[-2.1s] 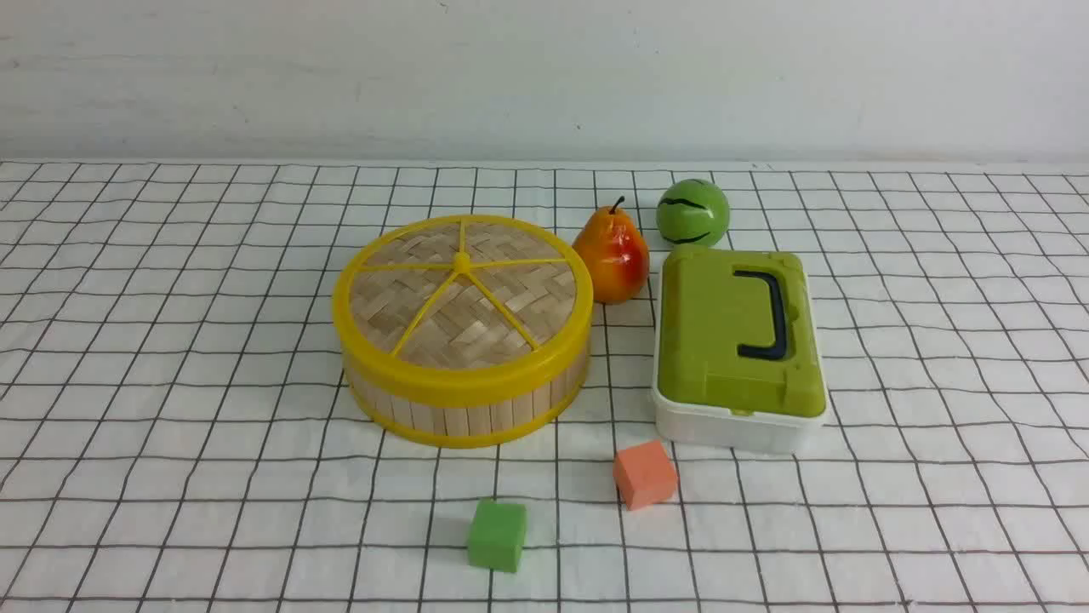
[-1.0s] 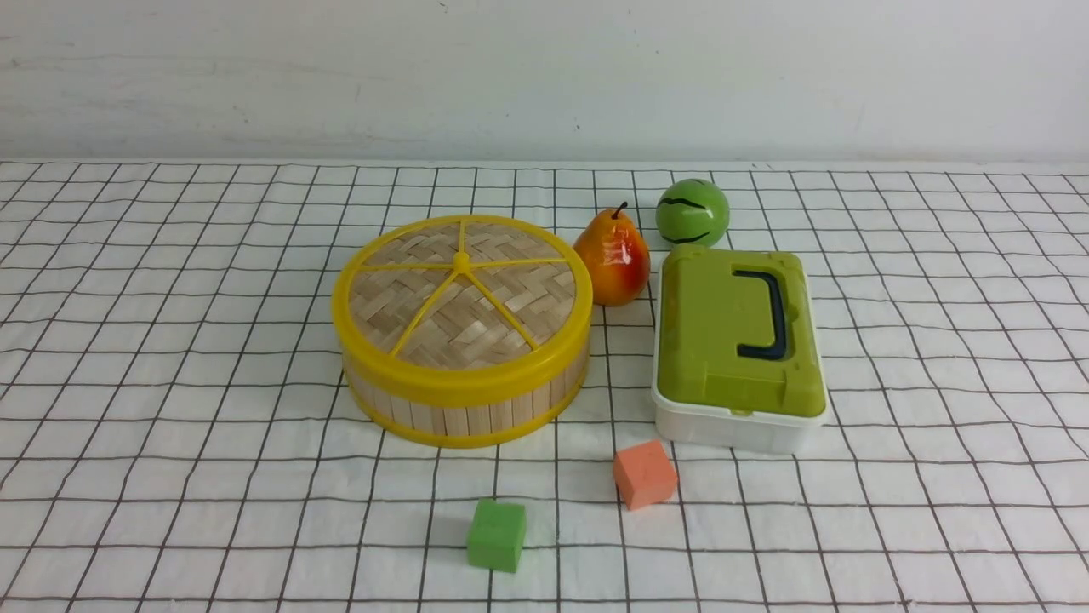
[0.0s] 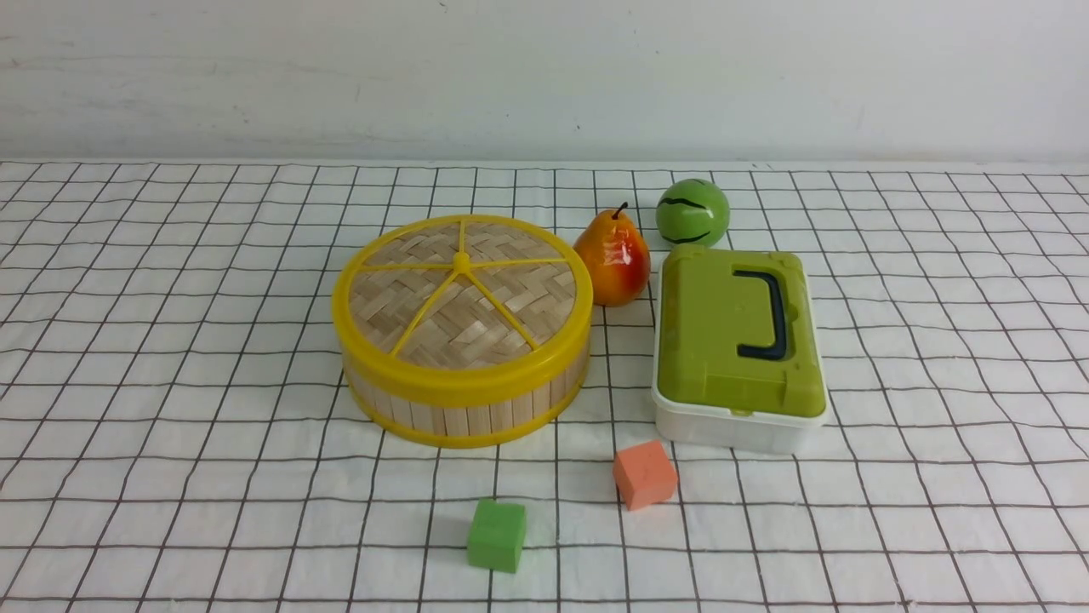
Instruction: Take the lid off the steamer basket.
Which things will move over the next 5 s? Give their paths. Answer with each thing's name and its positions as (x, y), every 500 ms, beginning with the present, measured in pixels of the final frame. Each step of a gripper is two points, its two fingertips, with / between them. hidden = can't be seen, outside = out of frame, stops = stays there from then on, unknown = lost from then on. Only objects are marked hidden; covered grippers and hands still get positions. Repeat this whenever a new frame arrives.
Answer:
yellow-rimmed woven steamer lid: (463, 301) (463, 301) (463, 301) (463, 301) (463, 301) (463, 301) (463, 301) (463, 301) (402, 165) (269, 229) (188, 360)
robot's left gripper: outside outside outside outside (155, 200)/(155, 200) (476, 186)/(476, 186) (456, 237)/(497, 243) (449, 260)/(490, 264) (441, 180)/(456, 181) (91, 156)/(110, 155) (167, 321)/(195, 317)

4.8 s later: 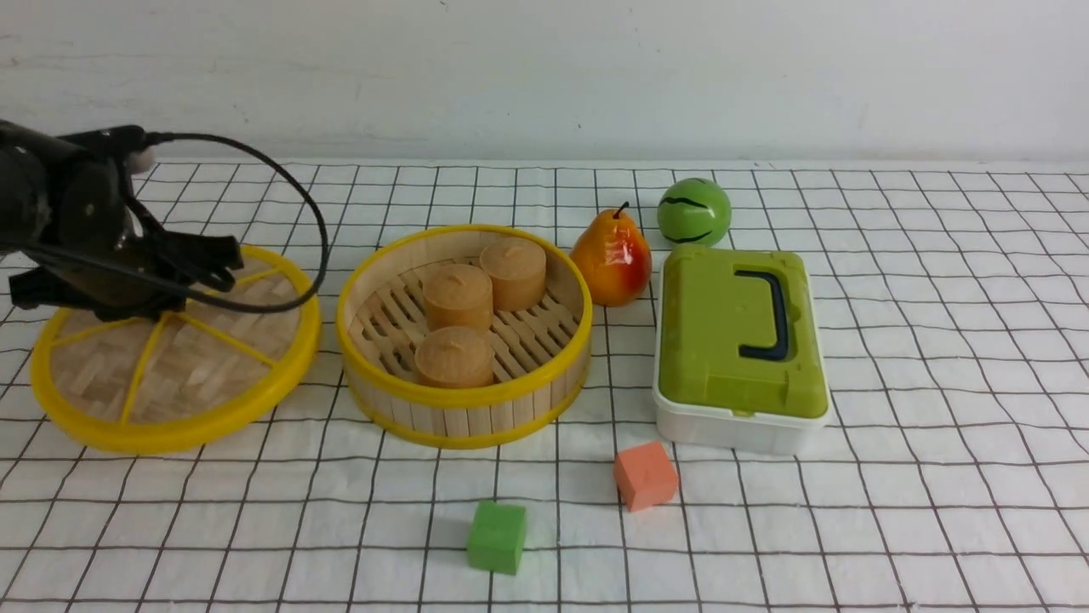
yellow-rimmed woven steamer lid: (177, 347) (202, 376) stops
robot's left gripper: (158, 303)/(174, 300) (112, 223)/(144, 218) outside outside outside outside outside outside outside outside outside

